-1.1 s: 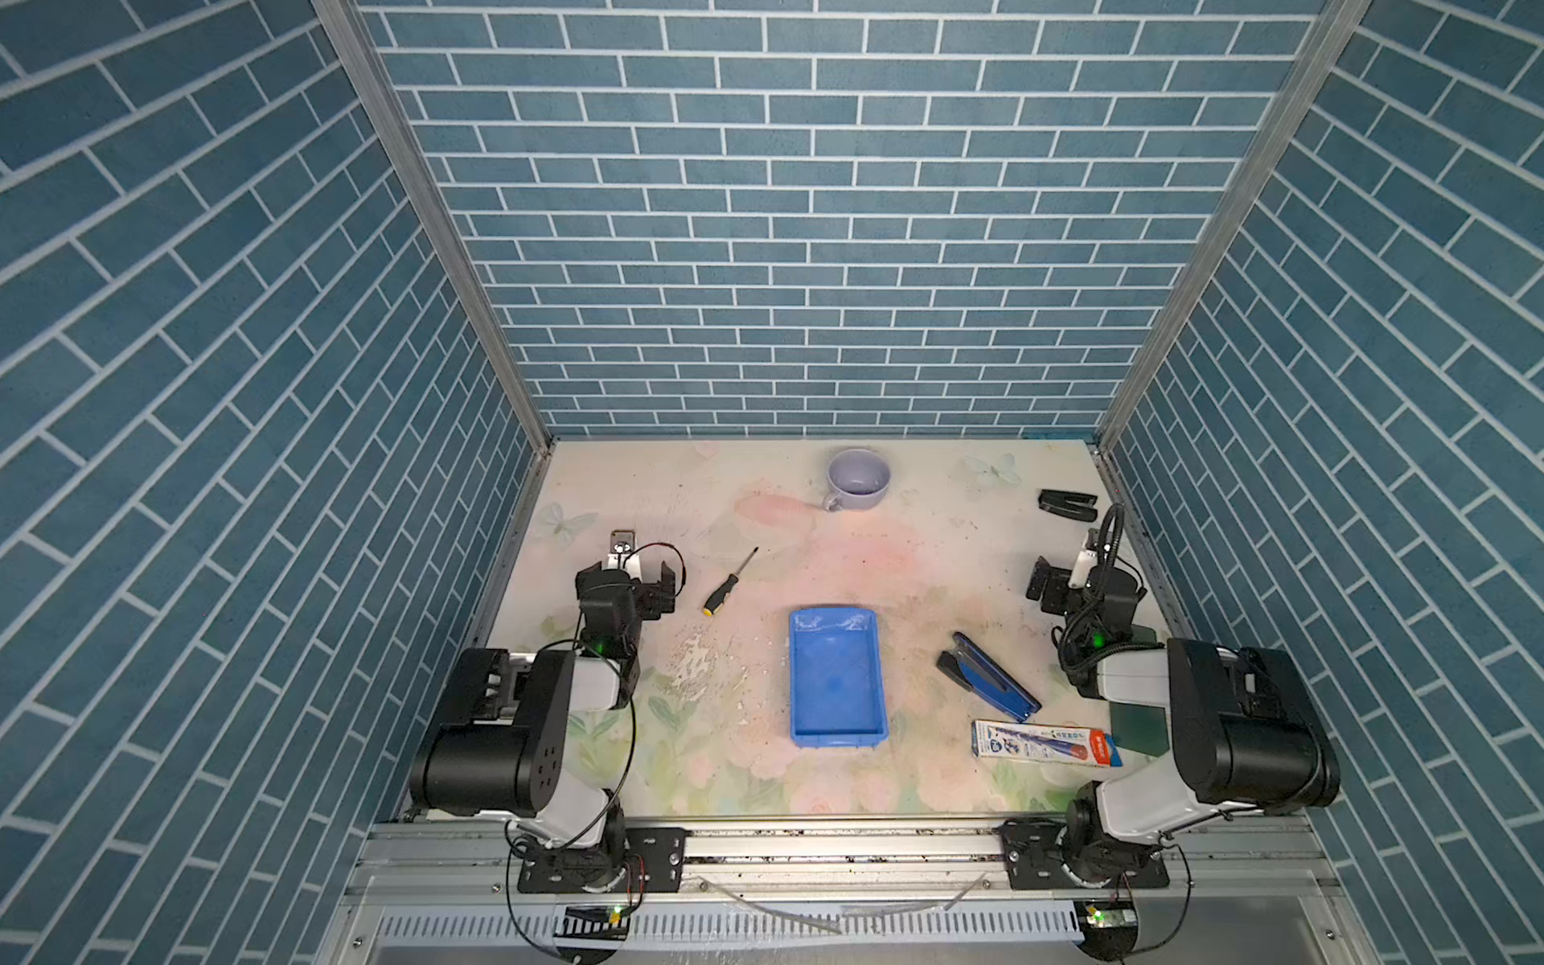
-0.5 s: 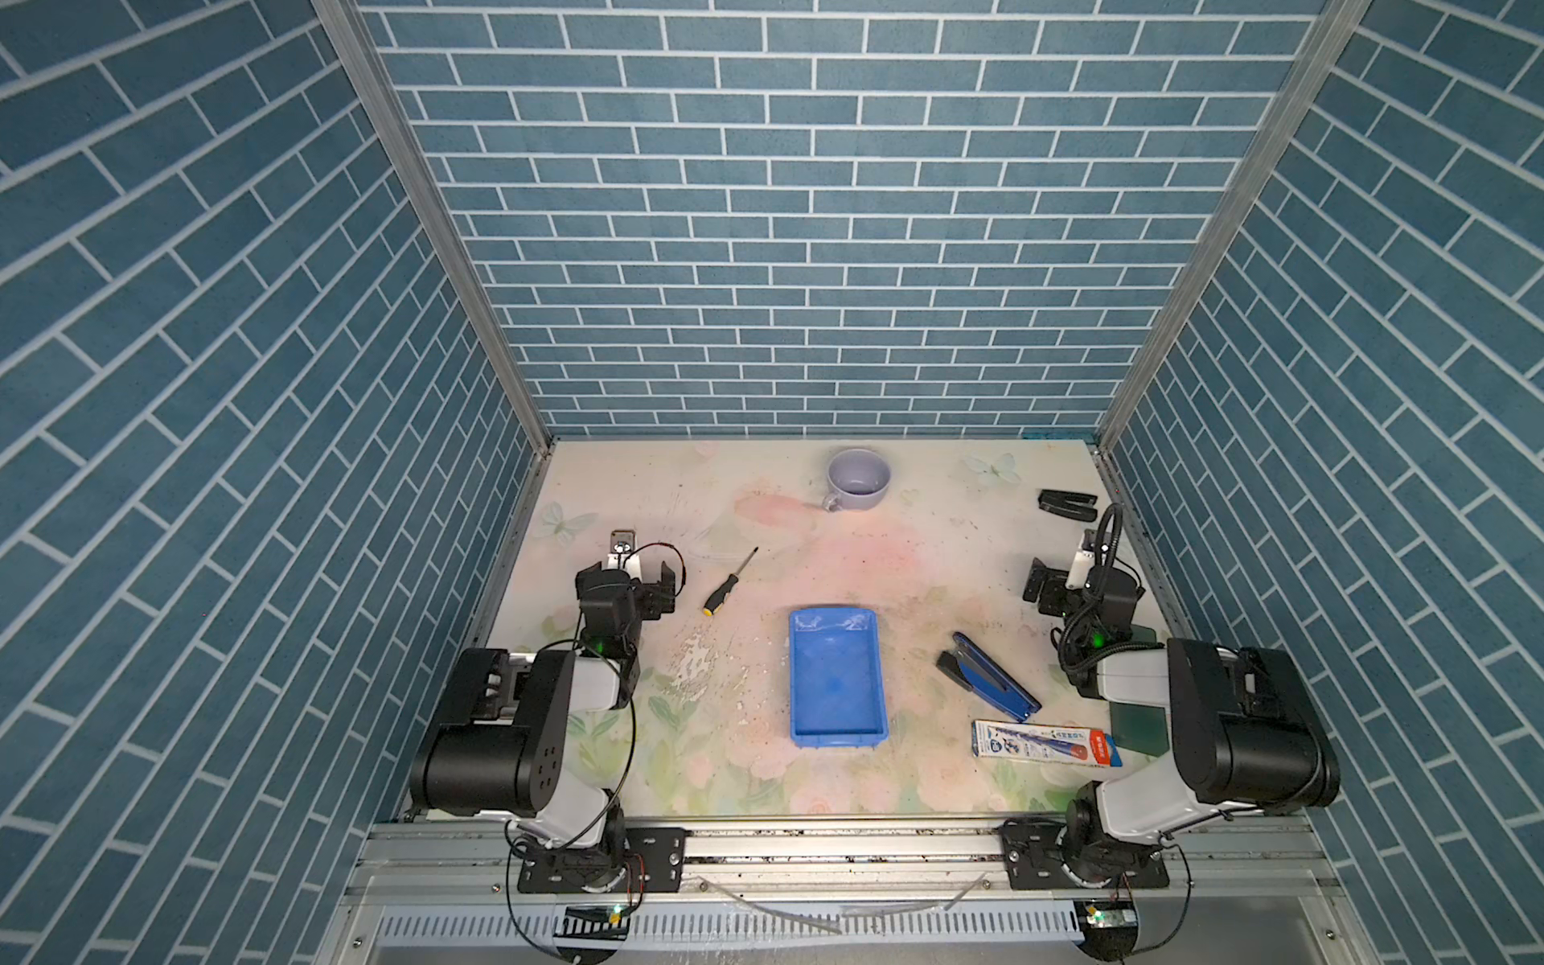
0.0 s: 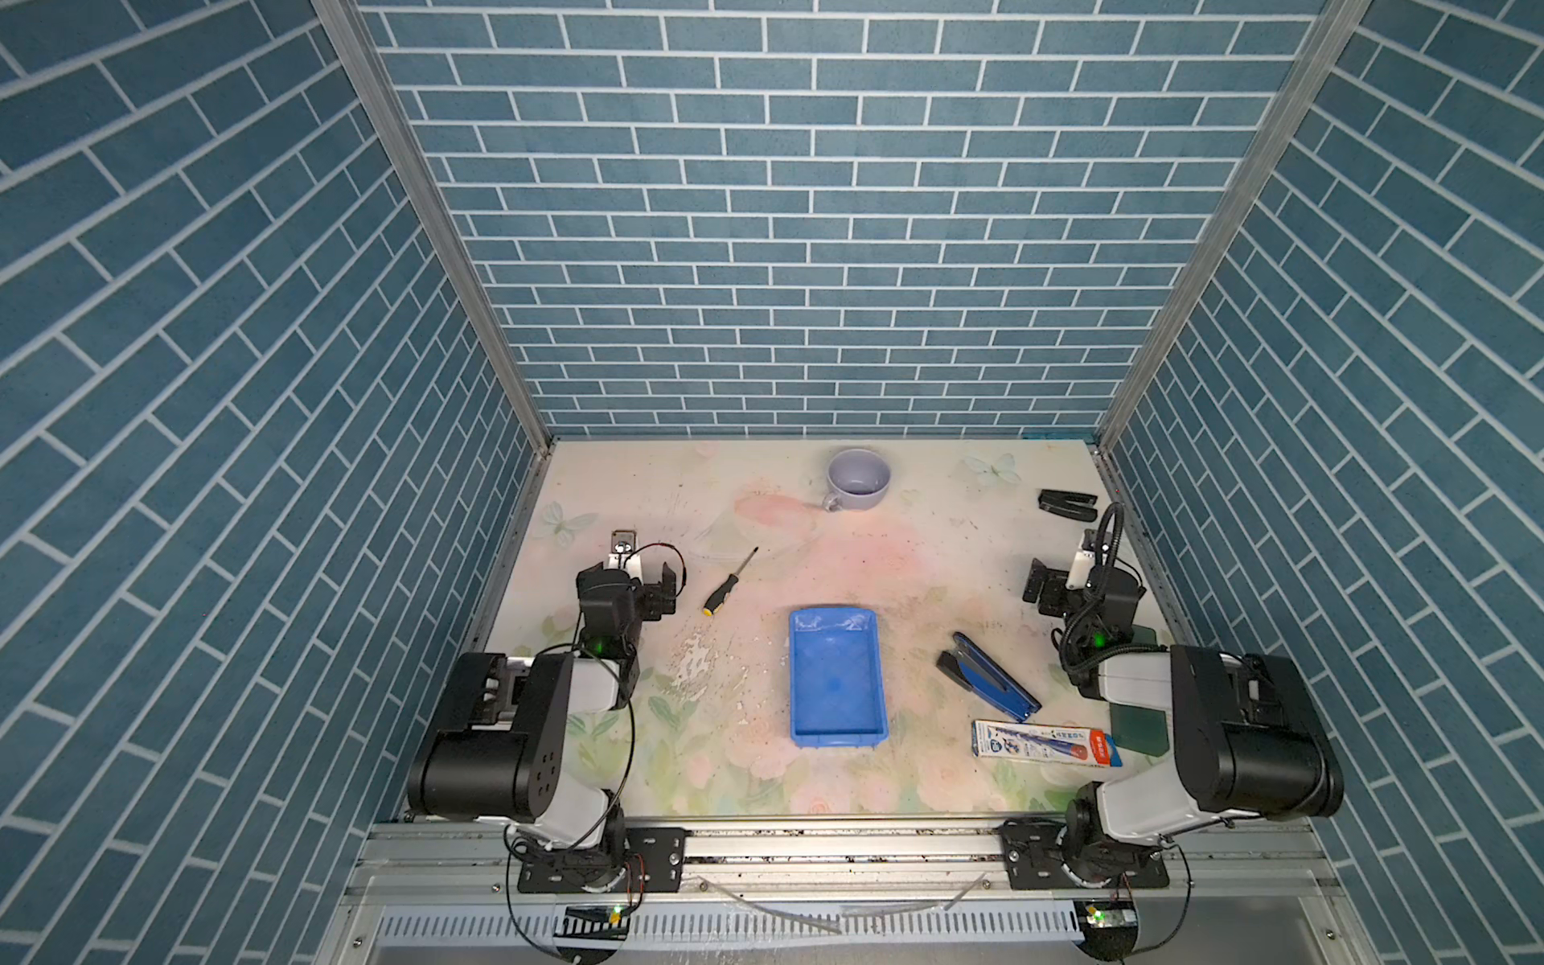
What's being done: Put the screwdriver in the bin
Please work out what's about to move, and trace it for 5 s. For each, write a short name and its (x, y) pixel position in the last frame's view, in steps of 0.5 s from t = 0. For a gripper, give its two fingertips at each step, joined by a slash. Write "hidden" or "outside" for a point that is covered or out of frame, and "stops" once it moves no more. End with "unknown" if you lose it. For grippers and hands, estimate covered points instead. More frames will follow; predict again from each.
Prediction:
black and yellow screwdriver: (729, 581) (729, 581) (729, 581) (729, 581) (729, 581) (728, 581) (726, 581) hidden hidden (859, 565) (877, 582)
left gripper: (666, 565)/(601, 565) (680, 549)/(611, 549) (712, 558)/(652, 556) (733, 574)/(681, 566) (750, 571)/(703, 563) (744, 582)/(711, 573) (733, 584)/(719, 577) (747, 565)/(733, 560) (811, 550)/(801, 547) (860, 575)/(851, 566) (870, 608)/(876, 576)
right gripper: (1035, 562)/(1095, 569) (1037, 551)/(1099, 557) (996, 562)/(1053, 564) (923, 574)/(971, 569) (866, 574)/(914, 565) (868, 574)/(911, 563) (882, 558)/(923, 553) (877, 556)/(915, 546) (871, 519)/(906, 510) (873, 510)/(889, 505) (882, 527)/(888, 522)

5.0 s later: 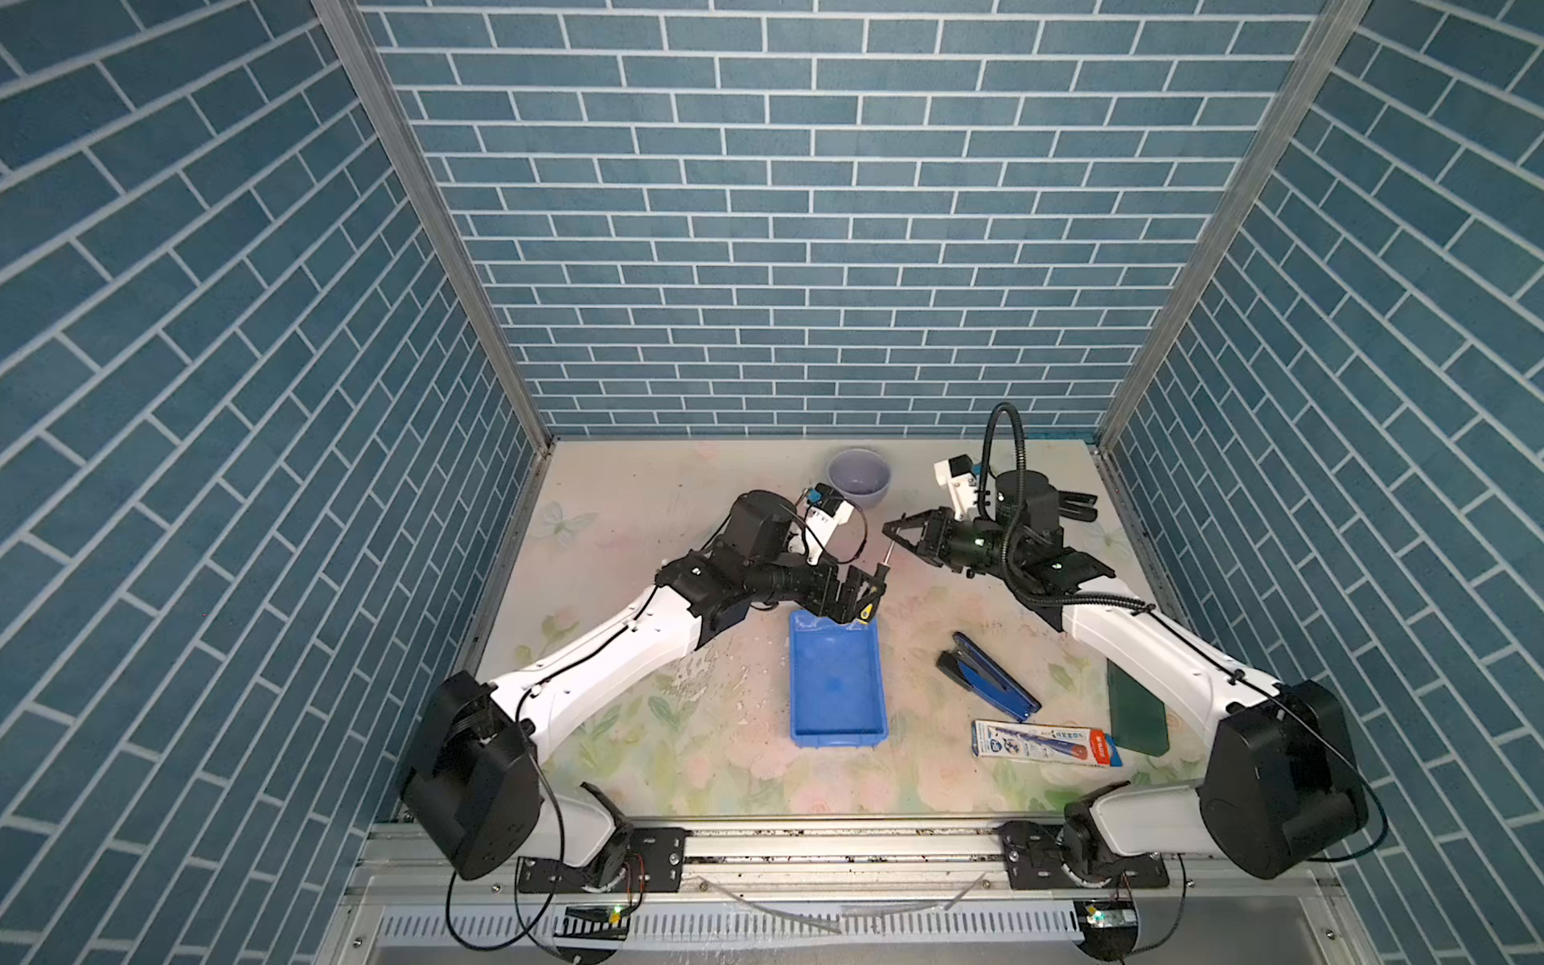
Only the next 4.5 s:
black and yellow screwdriver: (878, 584) (885, 639) (862, 658) (847, 672) (839, 683) stops
left gripper: (871, 610)/(878, 577) (847, 632)/(815, 613) (808, 679)/(769, 664) (799, 690)/(759, 673) (799, 685)/(757, 668) (787, 615)/(736, 604) (723, 579)/(665, 577) (684, 578)/(619, 576) (670, 569)/(605, 567) (666, 565)/(601, 565)
right gripper: (883, 528)/(888, 524) (873, 591)/(881, 584) (839, 610)/(846, 603) (822, 627)/(831, 614) (815, 639)/(827, 618) (832, 576)/(867, 556) (971, 533)/(1024, 534) (1049, 565)/(1106, 574) stops

